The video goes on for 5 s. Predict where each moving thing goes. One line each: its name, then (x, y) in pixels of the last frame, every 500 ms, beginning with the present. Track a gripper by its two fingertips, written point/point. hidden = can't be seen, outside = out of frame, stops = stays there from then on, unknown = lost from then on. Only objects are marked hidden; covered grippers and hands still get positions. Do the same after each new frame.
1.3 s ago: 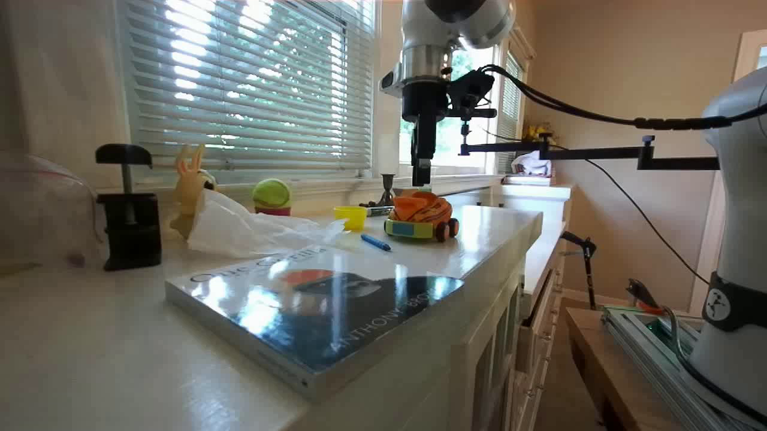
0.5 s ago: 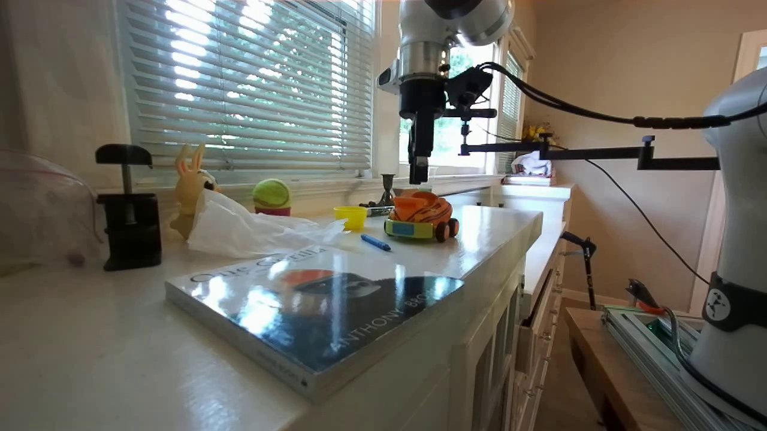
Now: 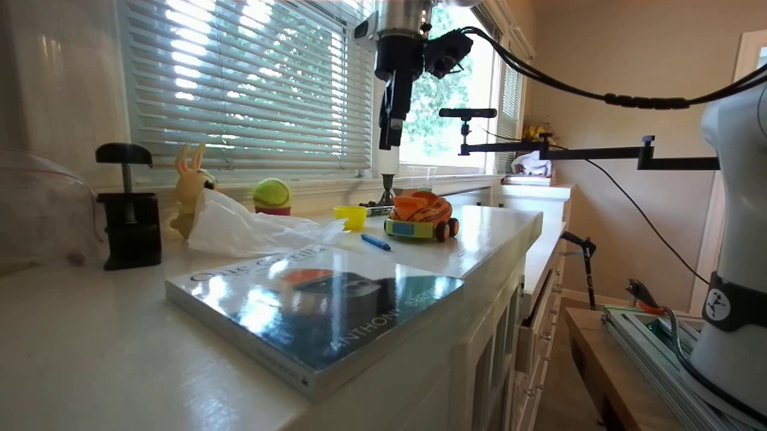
gripper: (385, 150)/(394, 147) (357, 110)/(365, 109) (316, 87)/(322, 92) (284, 62)/(287, 70) (282, 57)/(281, 65) (268, 22)/(250, 28) (259, 17)/(235, 22) (259, 16)/(235, 21) stops

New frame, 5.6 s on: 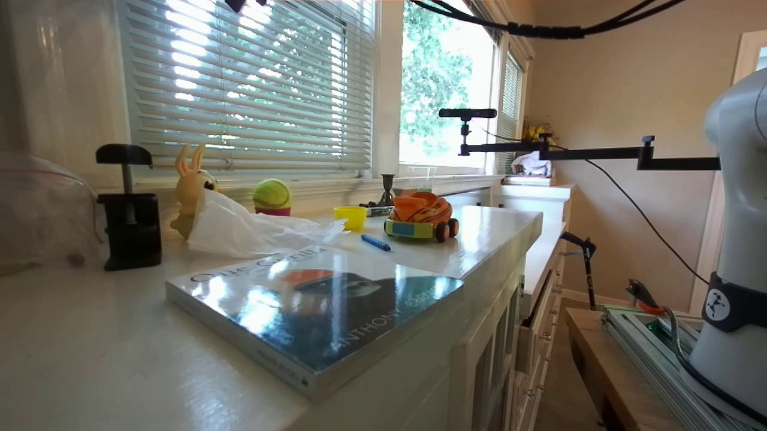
gripper: (253, 0)/(229, 5) outside outside outside outside outside outside outside outside outside outside

